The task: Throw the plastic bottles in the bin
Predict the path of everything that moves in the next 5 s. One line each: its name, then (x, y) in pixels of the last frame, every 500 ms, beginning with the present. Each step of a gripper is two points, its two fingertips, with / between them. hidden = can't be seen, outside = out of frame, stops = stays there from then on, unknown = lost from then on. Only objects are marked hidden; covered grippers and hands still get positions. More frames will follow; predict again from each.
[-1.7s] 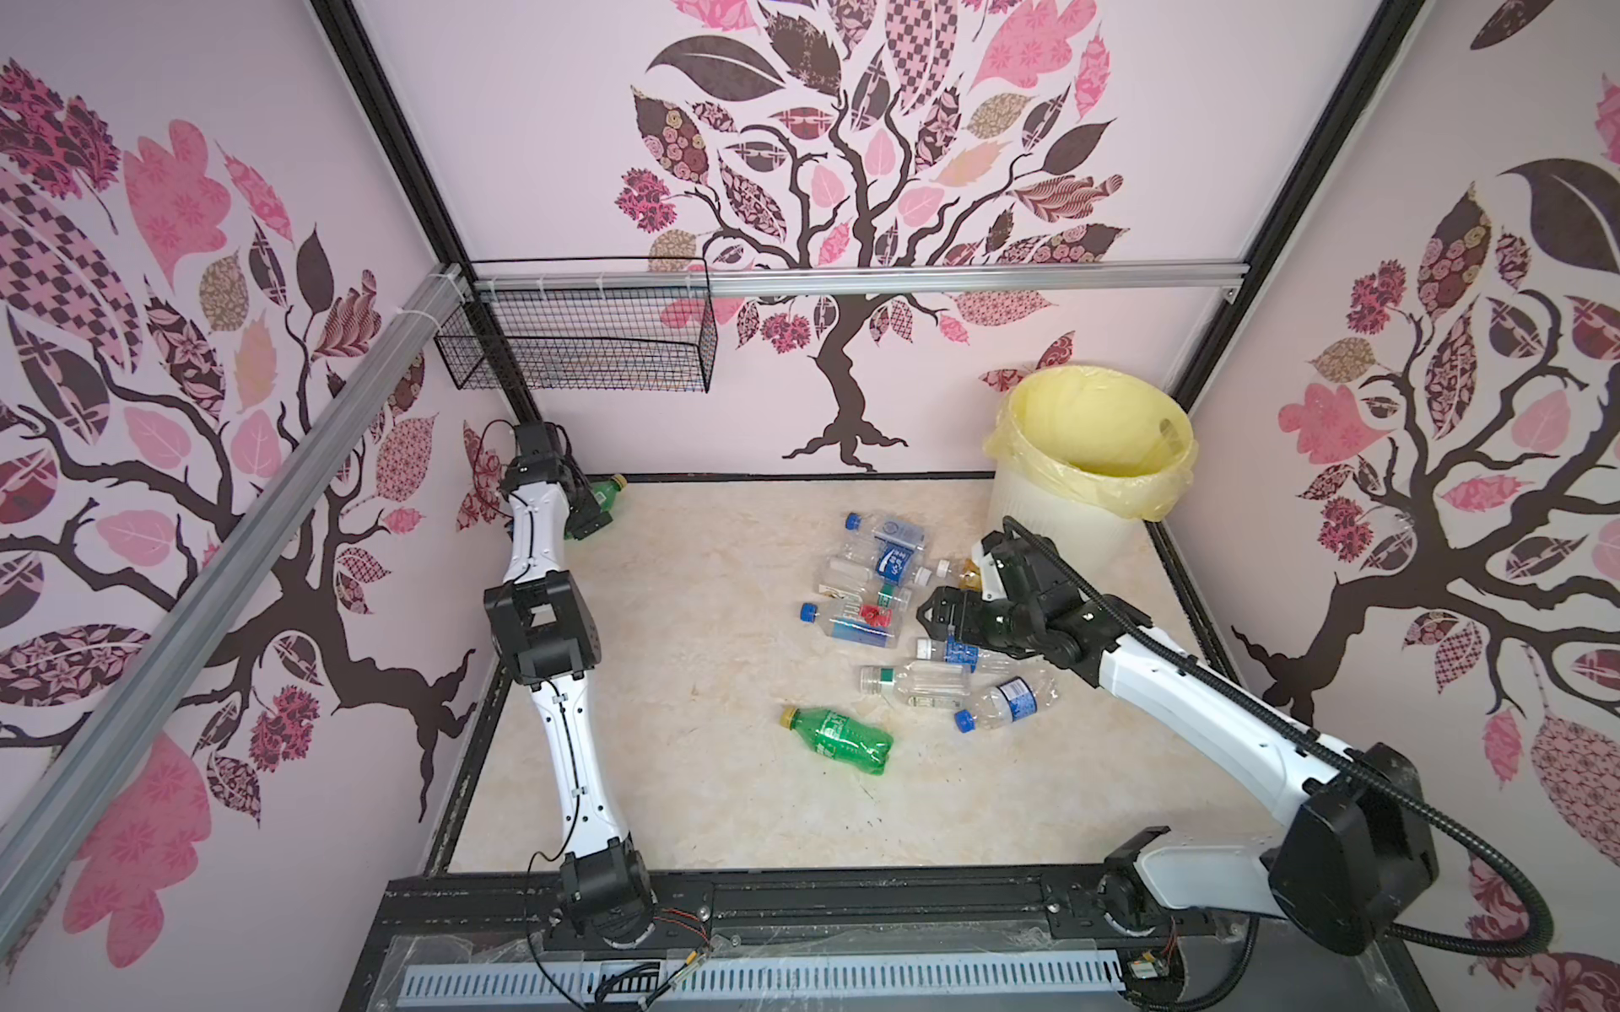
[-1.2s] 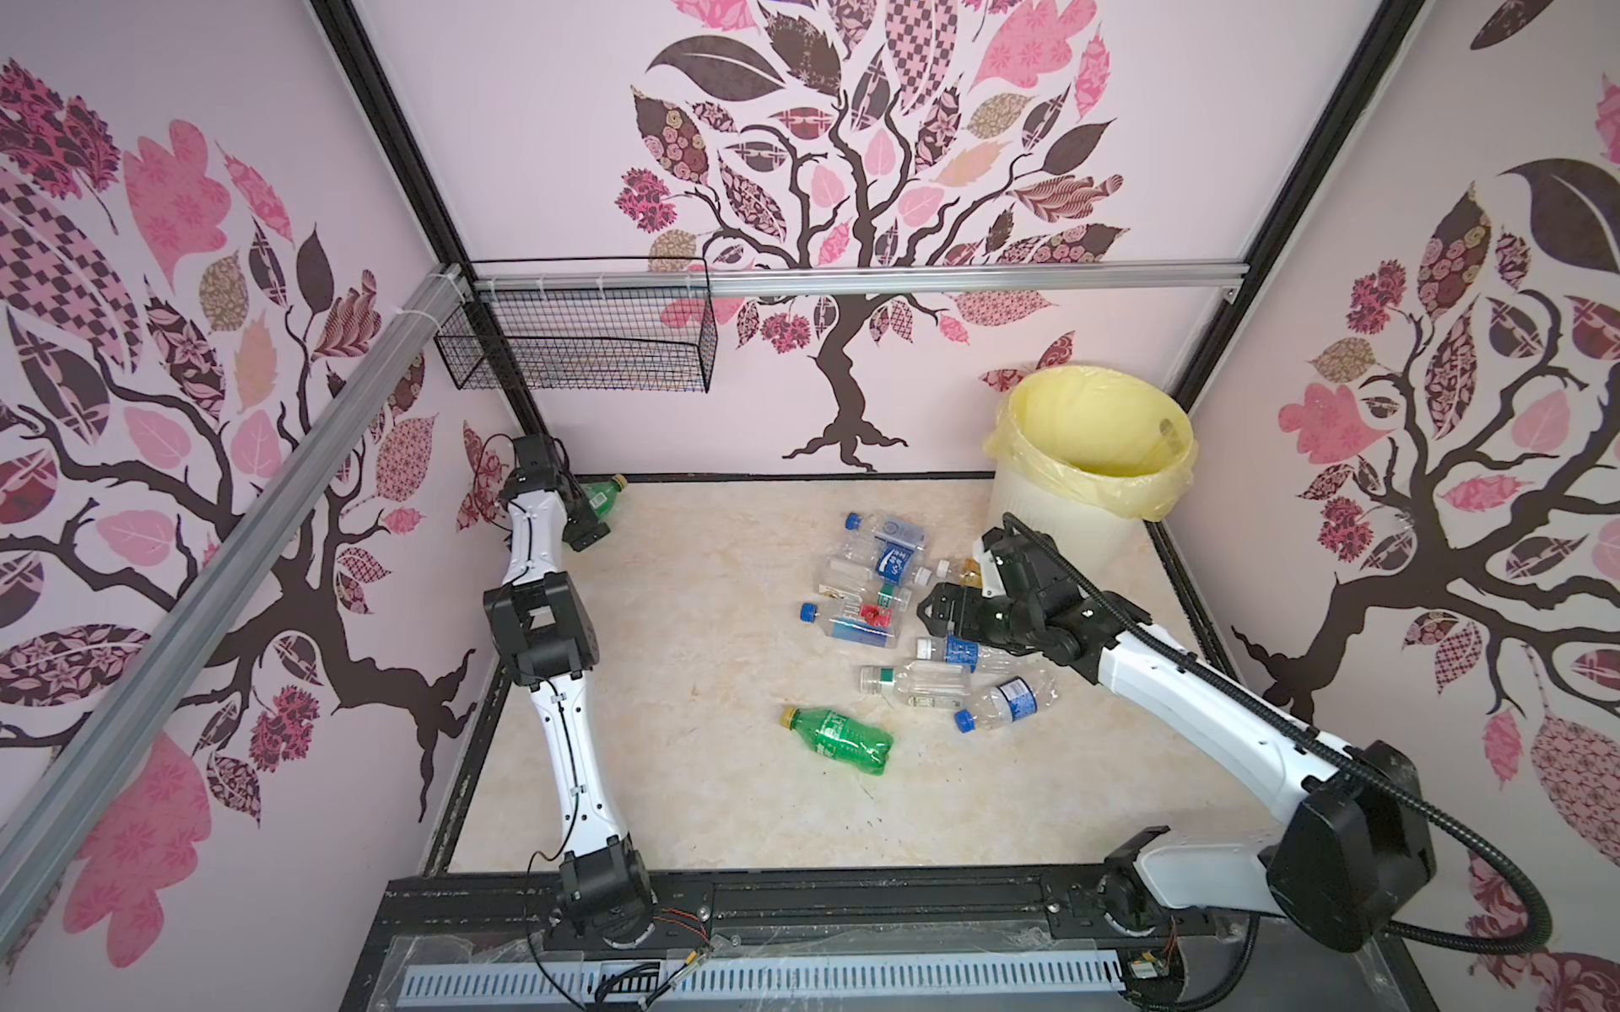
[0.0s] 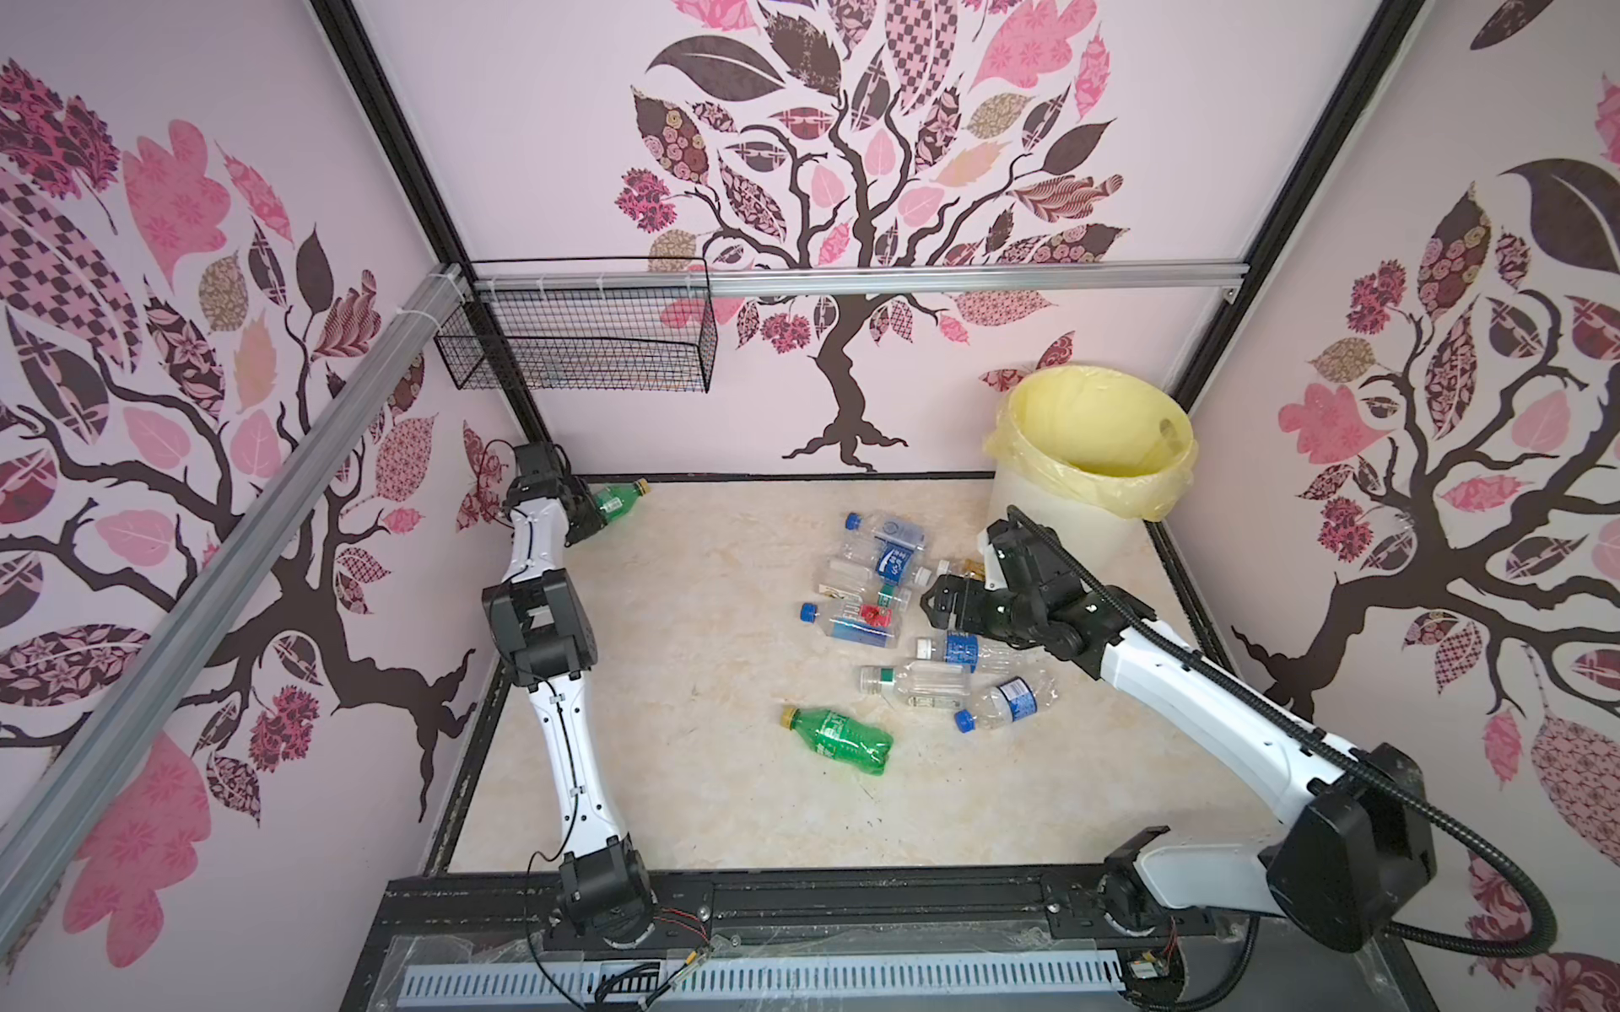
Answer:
green soda bottle: (605, 506) (637, 523) (681, 548) (707, 569) (723, 590) (736, 589) (760, 574) (831, 550) (856, 544) (869, 542) (886, 517)
robot's left gripper: (596, 521)/(584, 499) (619, 531)/(614, 508) (658, 562)/(662, 539) (693, 581)/(701, 555) (703, 602)/(718, 570) (716, 611)/(729, 588) (743, 576)/(761, 552) (820, 543)/(843, 520) (847, 536)/(868, 511) (859, 537)/(879, 511) (847, 534)/(886, 485)
robot's right gripper: (923, 601)/(979, 614) (927, 599)/(983, 611) (931, 598)/(988, 609) (936, 596)/(992, 607) (948, 594)/(1004, 604) (955, 599)/(1012, 607) (924, 586)/(976, 592) (889, 582)/(930, 583) (869, 585)/(900, 583) (866, 576)/(881, 574) (875, 560)/(890, 559)

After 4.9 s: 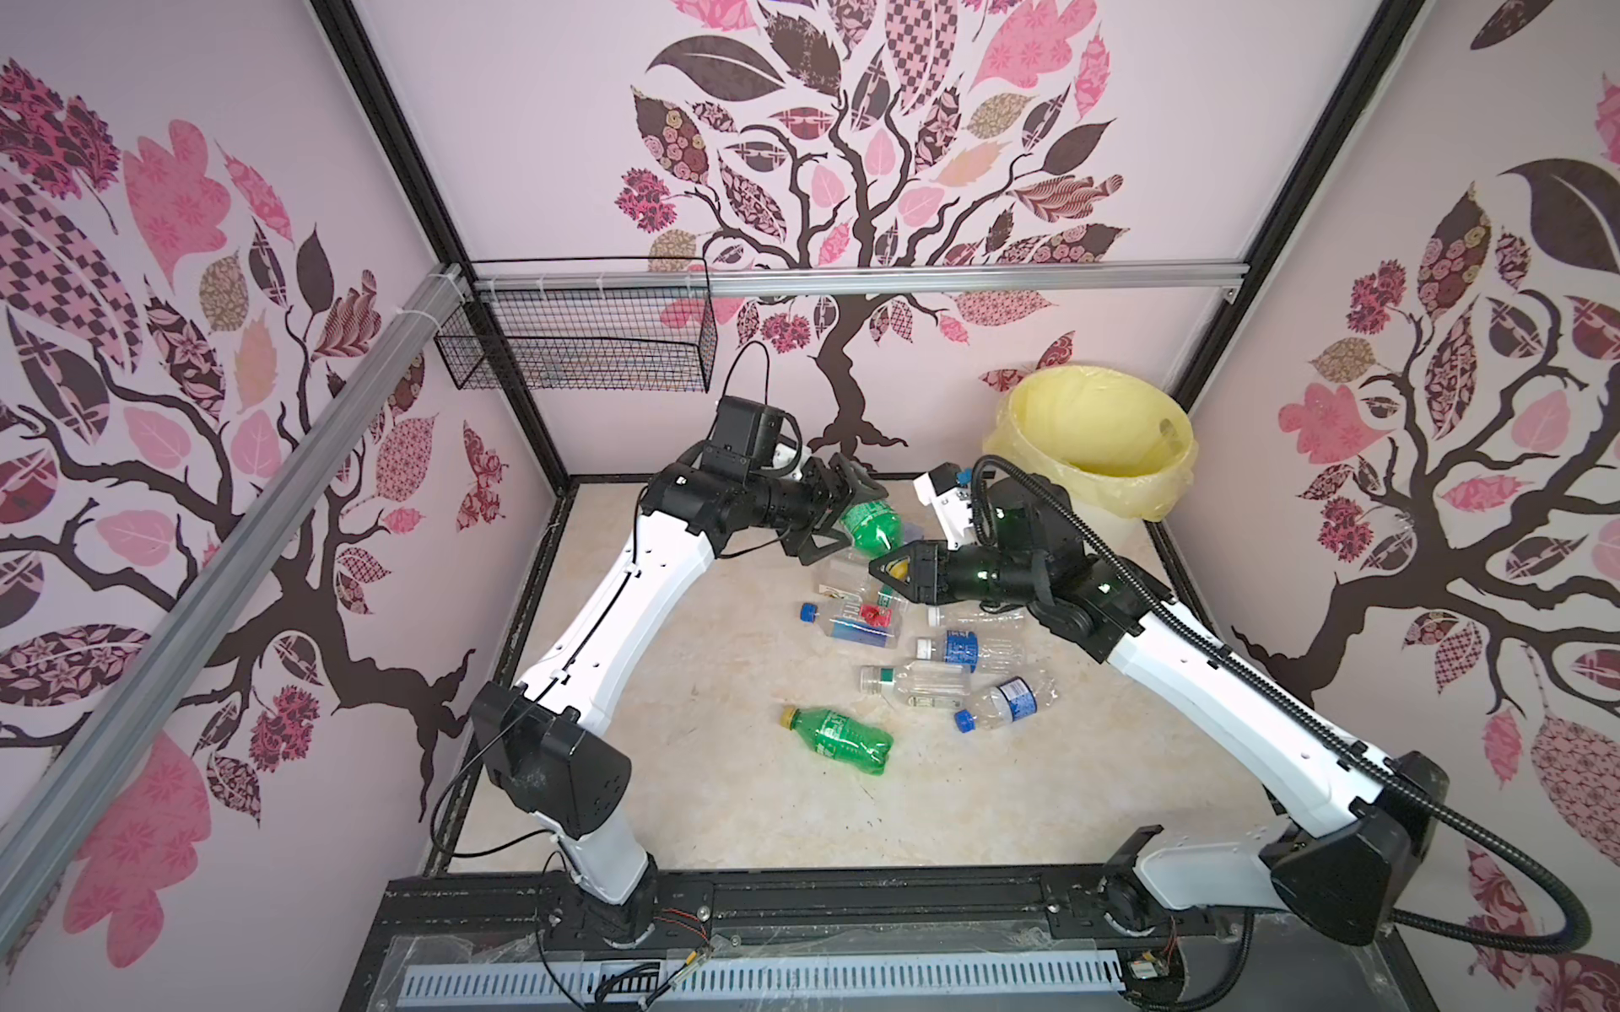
green soda bottle: (873, 531) (969, 422) (1029, 397) (1053, 430) (1048, 440) hidden hidden hidden hidden hidden hidden
robot's left gripper: (851, 539)/(885, 495) (823, 469)/(869, 418) (845, 476)/(913, 454) (822, 465)/(893, 446) (795, 482)/(866, 461) (762, 569)/(832, 543) (755, 700)/(805, 643) (797, 749)/(835, 688) (814, 763)/(853, 709) (819, 762)/(850, 720) (810, 749)/(836, 719)
robot's right gripper: (872, 566)/(886, 565) (947, 485)/(965, 486) (1062, 373)/(1090, 374) (1105, 354)/(1150, 360) (1076, 364)/(1149, 381) (992, 412)/(1066, 419) (929, 557)/(1001, 539) (941, 596)/(1013, 580) (945, 612)/(1015, 597) stops

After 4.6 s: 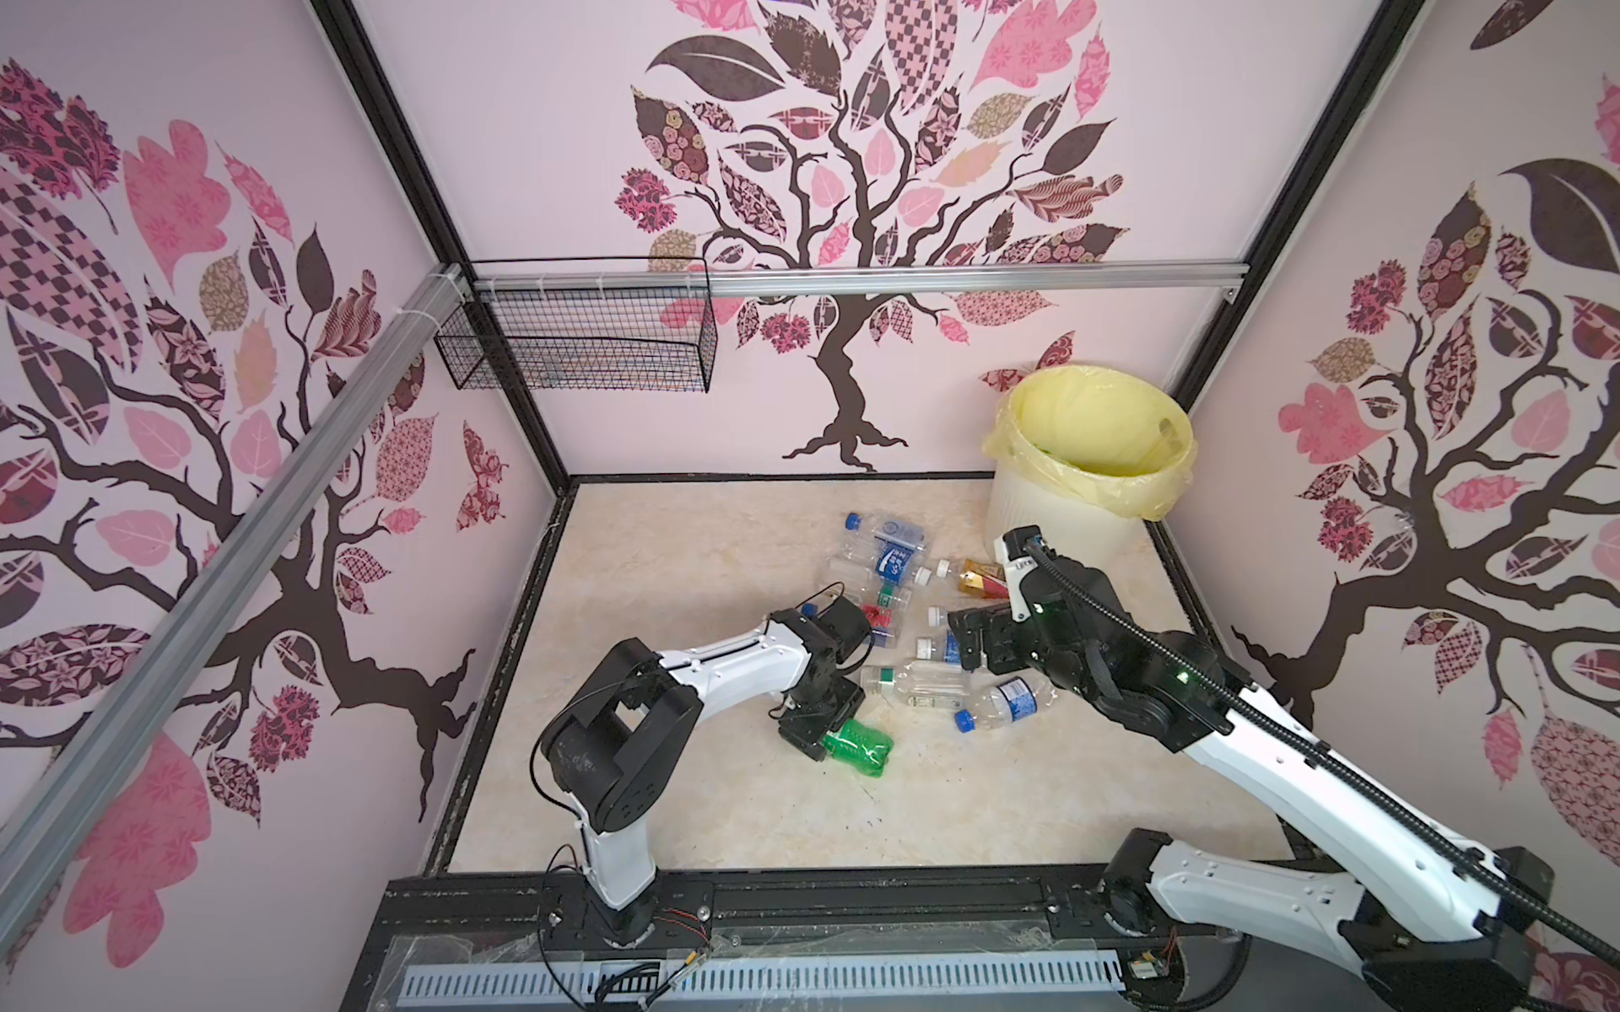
green soda bottle: (845, 741) (841, 717) (864, 623) (901, 553) (913, 536) (921, 510) (949, 459) (1041, 363) (1111, 341) hidden hidden
robot's left gripper: (820, 760)/(848, 723) (802, 735)/(829, 707) (833, 618)/(866, 594) (882, 535)/(915, 509) (897, 523)/(929, 494) (880, 521)/(923, 476) (837, 473)/(886, 424) (881, 490)/(959, 488) (887, 474)/(967, 471) (855, 482)/(931, 469) (854, 539)/(928, 530)
robot's right gripper: (949, 618)/(1018, 603) (935, 624)/(1000, 607) (922, 610)/(980, 601) (901, 561)/(952, 555) (898, 536)/(938, 535) (901, 534)/(928, 534) (926, 486)/(960, 486) (1020, 382)/(1067, 387) (1109, 330)/(1160, 342) (1070, 365)/(1134, 390) (1027, 386)/(1092, 412)

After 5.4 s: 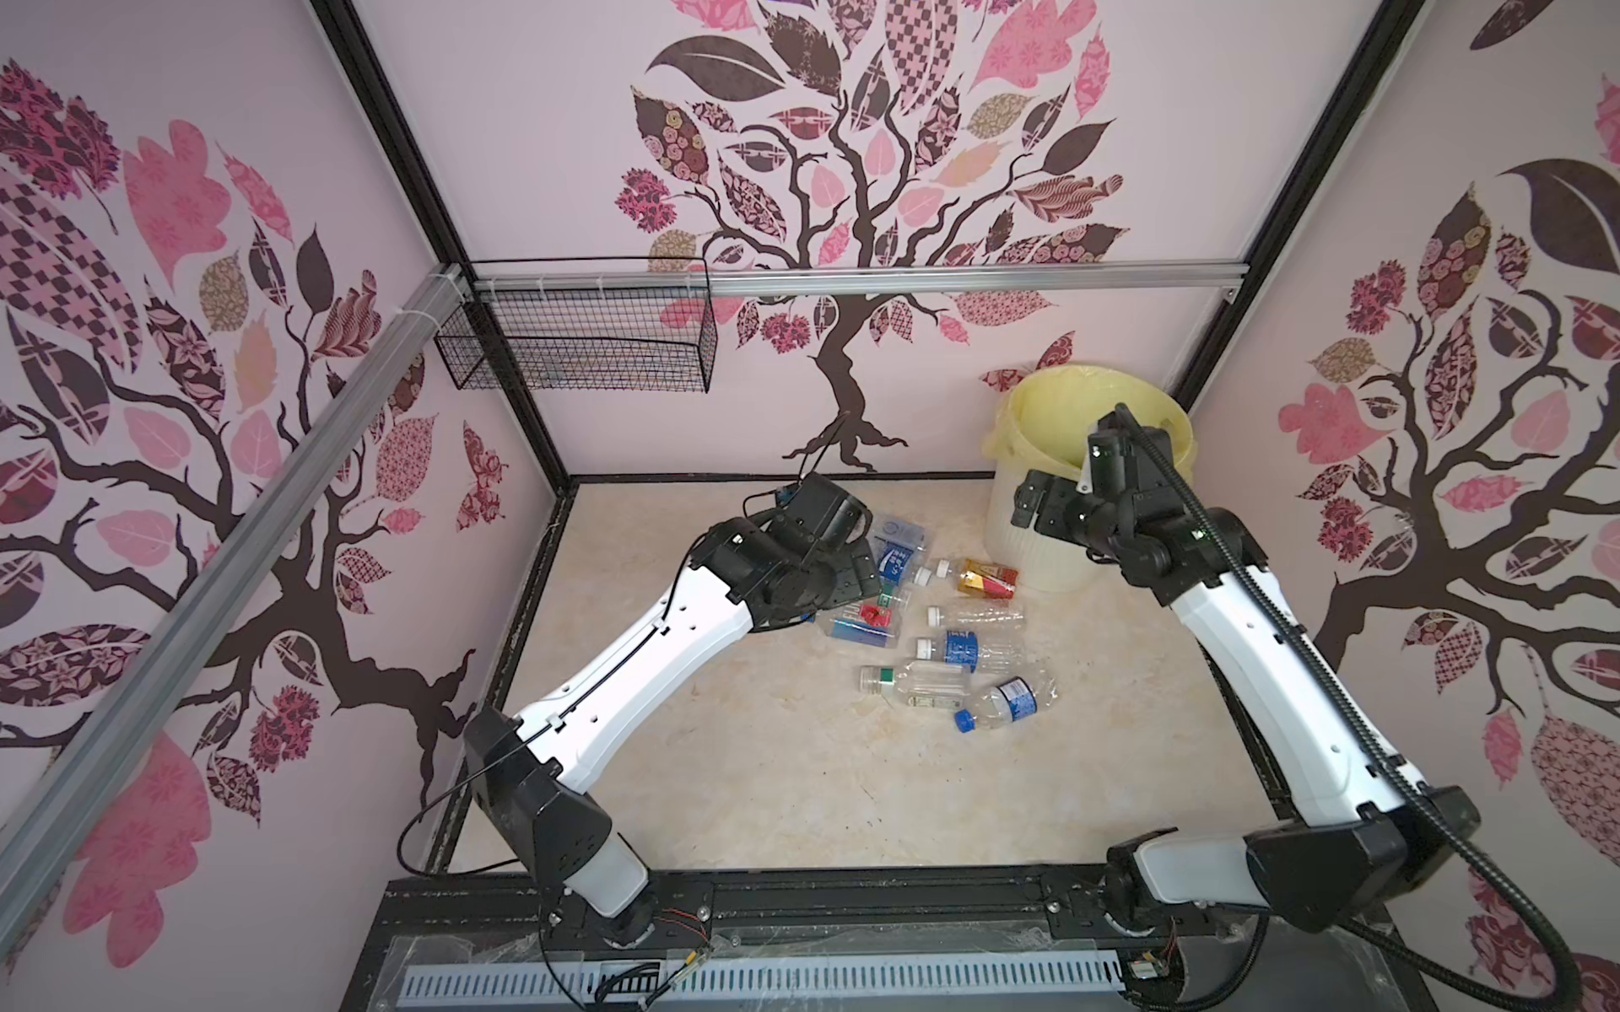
clear bottle with green band: (919, 683) (919, 683) (919, 683) (921, 685) (923, 698) (912, 703) (884, 691) (872, 642) (883, 601) (898, 566) (908, 544)
robot's left gripper: (803, 598)/(871, 577) (830, 686)/(873, 636) (857, 705)/(883, 657) (865, 708)/(884, 672) (870, 702)/(885, 674) (859, 704)/(871, 681) (831, 681)/(848, 662) (828, 595)/(852, 582) (852, 538)/(876, 527) (880, 517)/(903, 507) (884, 508)/(907, 498)
robot's right gripper: (1016, 493)/(1084, 512) (1017, 596)/(1086, 606) (1003, 629)/(1072, 628) (1001, 631)/(1071, 627) (999, 630)/(1068, 625) (995, 631)/(1063, 625) (966, 637)/(1026, 631) (933, 634)/(983, 626) (905, 597)/(945, 589) (890, 585)/(921, 576) (891, 582)/(912, 574)

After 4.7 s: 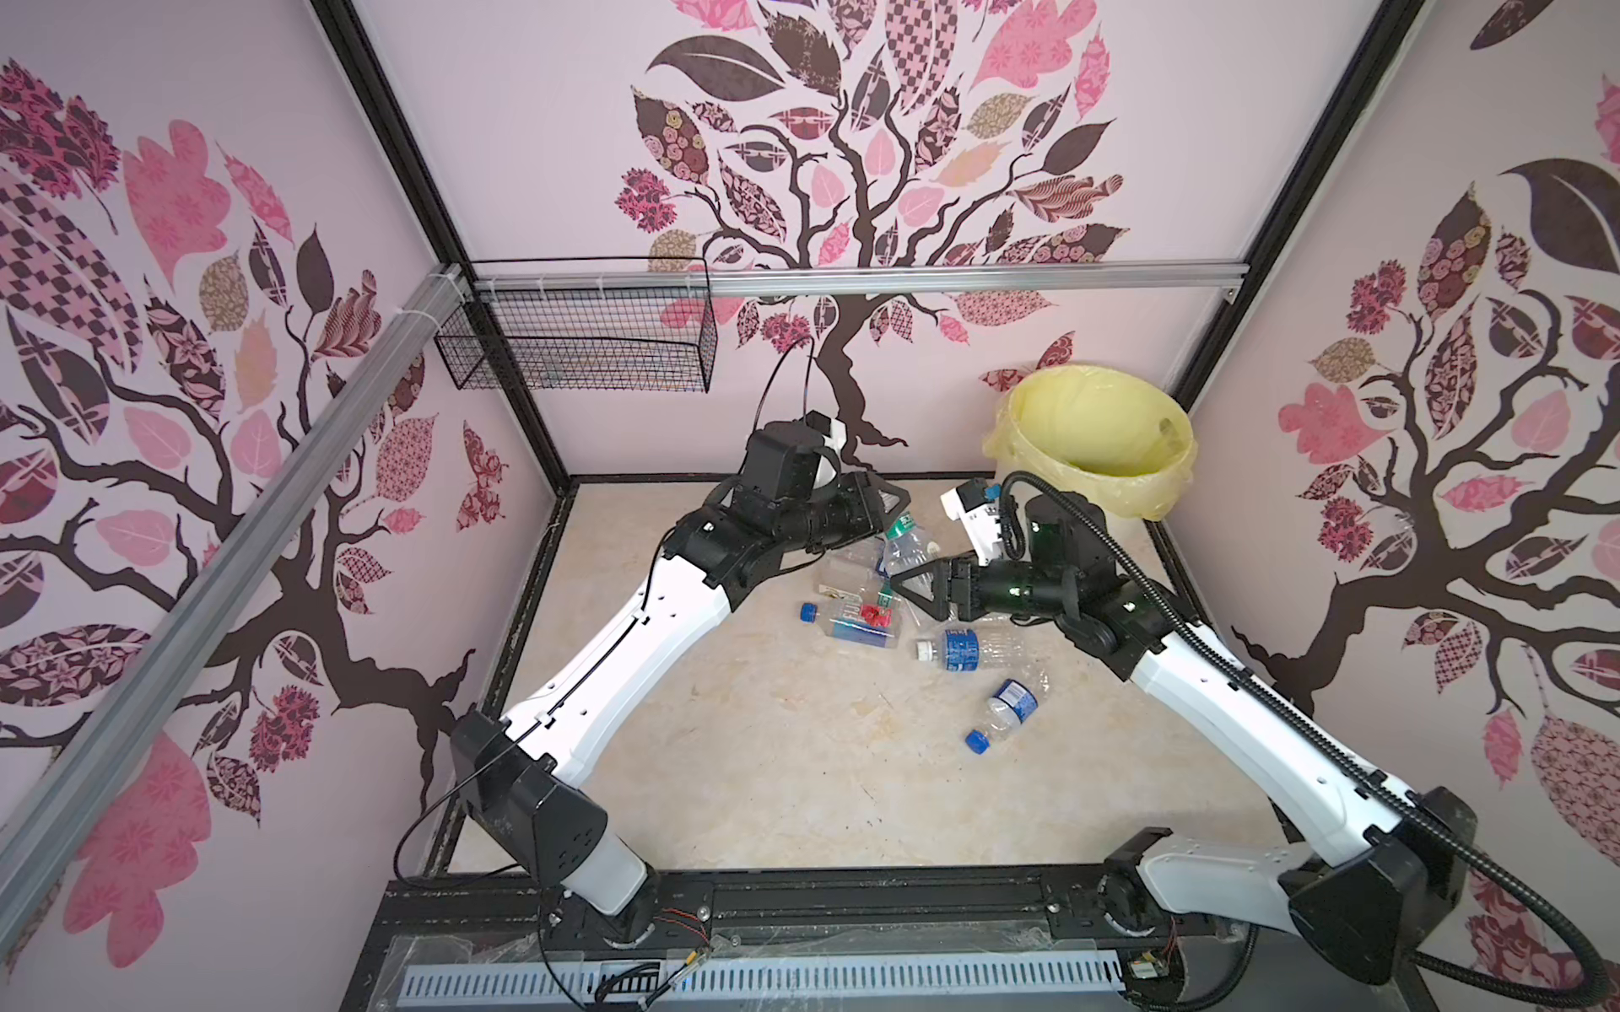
clear bottle with green band: (904, 552) (910, 538) (941, 486) (1000, 390) (1093, 291) (1097, 373) (1083, 458) hidden hidden hidden hidden
robot's left gripper: (885, 510)/(907, 500) (878, 500)/(910, 485) (838, 466)/(895, 435) (833, 404)/(896, 378) (915, 425)/(984, 410) (904, 419)/(971, 404) (880, 431)/(947, 413) (847, 478)/(913, 456) (810, 541)/(874, 519) (775, 580)/(835, 553) (781, 645)/(824, 599)
robot's right gripper: (891, 583)/(916, 576) (892, 575)/(914, 568) (910, 552)/(937, 548) (970, 429)/(1008, 430) (1059, 337)/(1109, 338) (1079, 298)/(1135, 301) (1056, 334)/(1129, 345) (1021, 367)/(1095, 377) (976, 465)/(1049, 465) (951, 566)/(1019, 554) (958, 605)/(1025, 592)

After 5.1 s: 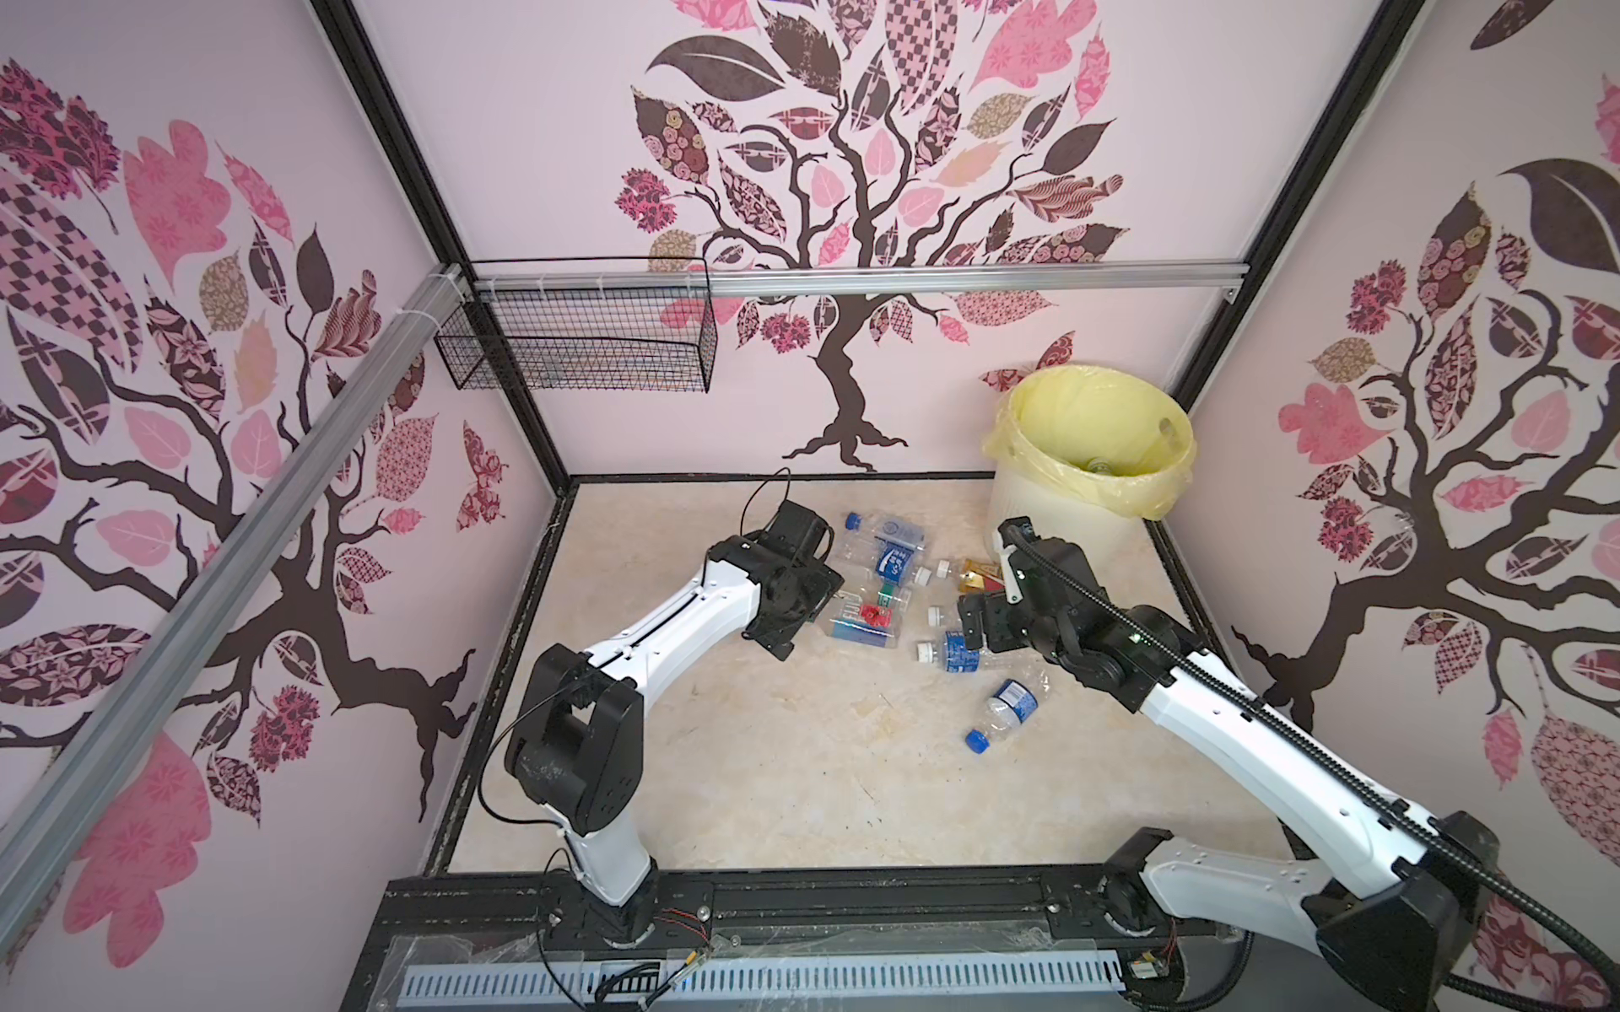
square bottle with red flower label: (853, 620) (853, 620) (853, 620) (853, 625) (845, 653) (835, 645) (863, 620) (890, 595) (904, 572) (914, 551) (918, 539)
robot's left gripper: (791, 643)/(829, 593) (818, 652)/(844, 599) (823, 651)/(845, 599) (826, 650)/(844, 605) (819, 664)/(835, 631) (808, 654)/(824, 625) (826, 610)/(848, 585) (875, 567)/(900, 547) (895, 551)/(920, 531) (906, 535)/(929, 513) (883, 535)/(921, 494)
robot's right gripper: (959, 607)/(1026, 594) (952, 614)/(1017, 598) (947, 613)/(1012, 596) (944, 614)/(1007, 596) (933, 619)/(994, 602) (921, 627)/(981, 611) (902, 638)/(956, 623) (905, 587)/(955, 581) (896, 581)/(943, 576) (900, 572)/(930, 571) (906, 568)/(930, 567)

